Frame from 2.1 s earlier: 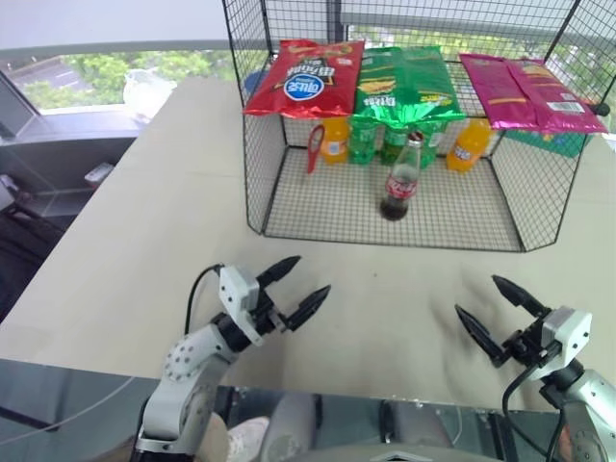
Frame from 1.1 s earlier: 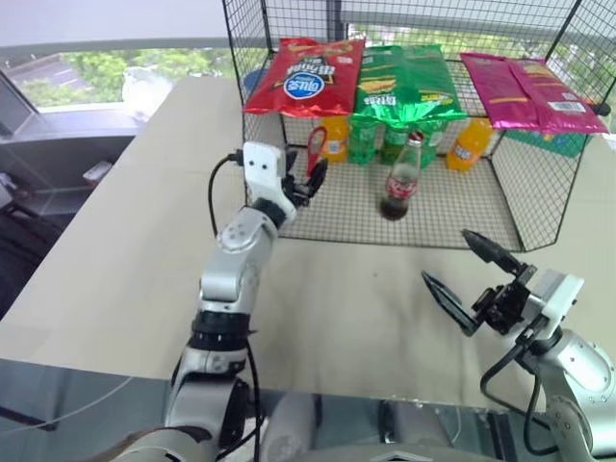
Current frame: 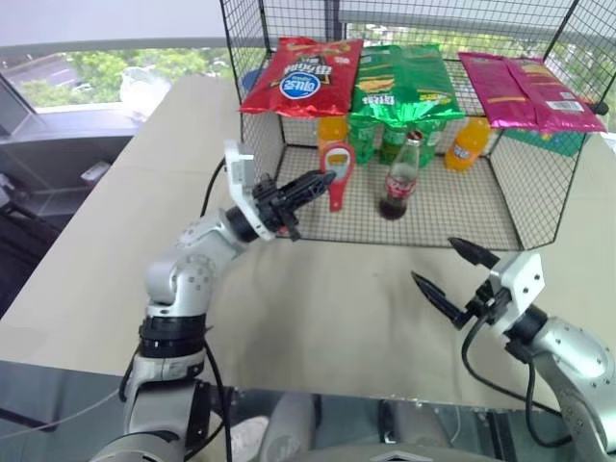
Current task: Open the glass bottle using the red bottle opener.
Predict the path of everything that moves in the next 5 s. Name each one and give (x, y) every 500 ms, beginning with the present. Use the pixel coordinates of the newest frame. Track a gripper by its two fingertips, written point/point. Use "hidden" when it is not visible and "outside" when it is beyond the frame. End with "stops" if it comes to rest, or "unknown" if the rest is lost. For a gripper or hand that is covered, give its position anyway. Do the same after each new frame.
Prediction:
red bottle opener: (337, 173) (357, 184) (364, 189) (379, 197) (400, 205) (414, 222) (404, 227) (437, 227) (448, 225) (458, 225) (466, 229)
glass cola bottle: (400, 181) (398, 179) (398, 179) (397, 179) (397, 179) (396, 179) (398, 179) (402, 180) (403, 180) (407, 183) (398, 205)
red bottle cap: (414, 136) (411, 135) (410, 135) (410, 134) (409, 134) (409, 133) (412, 134) (417, 134) (421, 134) (417, 133) (404, 156)
left gripper: (331, 171)/(336, 174) (348, 181)/(353, 185) (355, 187)/(360, 191) (348, 186)/(359, 198) (339, 183)/(360, 207) (346, 179)/(372, 205) (368, 185)/(390, 211) (361, 160)/(391, 185) (394, 155)/(420, 179) (408, 161)/(429, 183) (401, 177)/(419, 206)
right gripper: (411, 271)/(449, 239) (365, 238)/(378, 214) (349, 234)/(357, 227) (366, 239)/(373, 233) (387, 244)/(395, 239) (404, 255)/(412, 248) (394, 259)/(403, 252) (425, 256)/(433, 252) (433, 256)/(442, 251) (441, 255)/(450, 252) (449, 258)/(458, 255)

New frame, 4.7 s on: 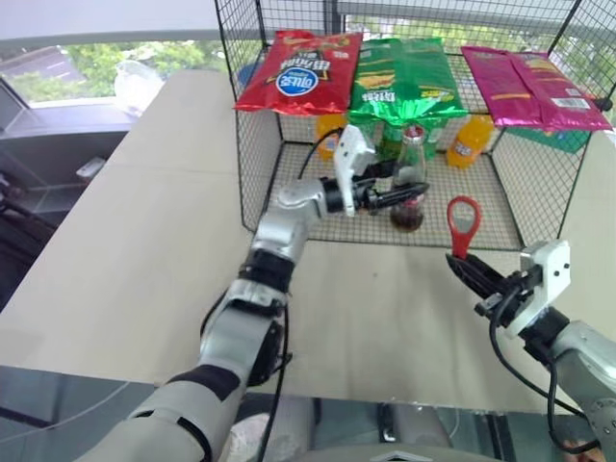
red bottle opener: (463, 225) (468, 231) (473, 237) (468, 231) (417, 226) (399, 228) (397, 227) (391, 227) (383, 227) (406, 220) (403, 220)
glass cola bottle: (409, 185) (390, 218) (371, 252) (369, 259) stops
red bottle cap: (414, 132) (397, 173) (380, 213) (375, 221) (378, 221) (374, 222) (373, 223) (370, 223) stops
left gripper: (409, 164)/(429, 186) (396, 186)/(412, 219) (383, 207)/(395, 252) (387, 218)/(396, 255) (385, 218)/(394, 244) (382, 218)/(391, 244) (378, 222)/(389, 263) (375, 225)/(387, 265) (372, 228)/(384, 263) stops
right gripper: (446, 255)/(455, 251) (451, 261)/(461, 257) (456, 266)/(466, 263) (452, 257)/(462, 253) (422, 242)/(429, 233) (410, 241)/(416, 229) (410, 239)/(416, 225) (403, 239)/(409, 226) (394, 240)/(399, 227) (427, 226)/(430, 213) (427, 225)/(431, 211)

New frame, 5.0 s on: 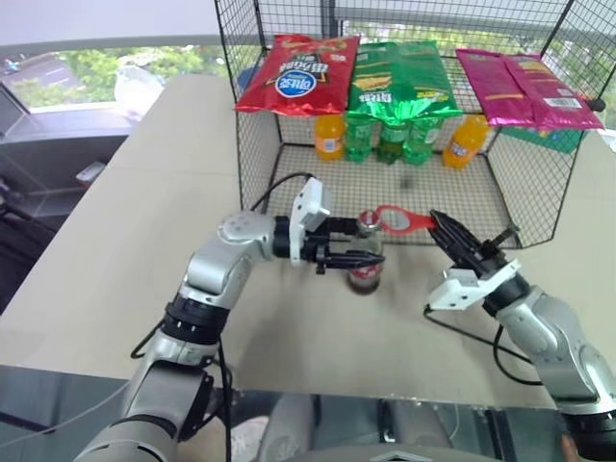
red bottle opener: (403, 220) (423, 208) (394, 221) (389, 224) (407, 226) (403, 225) (394, 224) (390, 222) (398, 219) (411, 206) (425, 188)
red bottle cap: (369, 218) (374, 219) (372, 219) (372, 219) (373, 219) (377, 218) (377, 218) (375, 218) (380, 217) stops
right gripper: (427, 225)/(431, 211) (439, 221)/(446, 207) (408, 234)/(414, 221) (405, 237)/(409, 223) (431, 230)/(433, 216) (427, 233)/(431, 219) (410, 238)/(415, 225) (406, 235)/(412, 222) (421, 225)/(424, 210) (440, 209)/(442, 192) (459, 189)/(461, 170)

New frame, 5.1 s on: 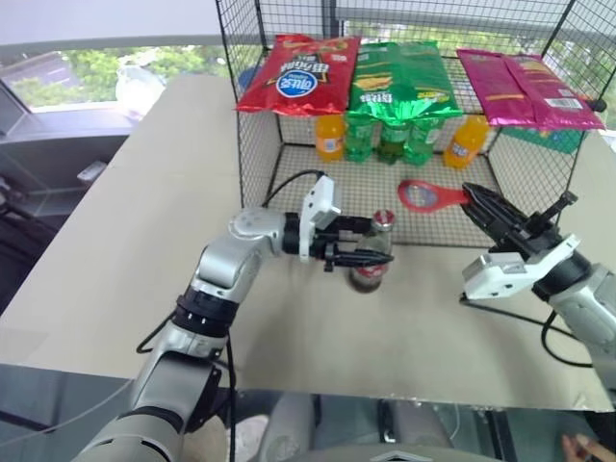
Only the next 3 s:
red bottle opener: (430, 196) (410, 213) (395, 221) (399, 172) (452, 202) (456, 256) (449, 289)
right gripper: (460, 201)/(464, 184) (434, 223)/(439, 208) (413, 233)/(418, 220) (432, 175)/(436, 153) (466, 222)/(472, 209) (451, 279)/(473, 262) (438, 309)/(472, 286)

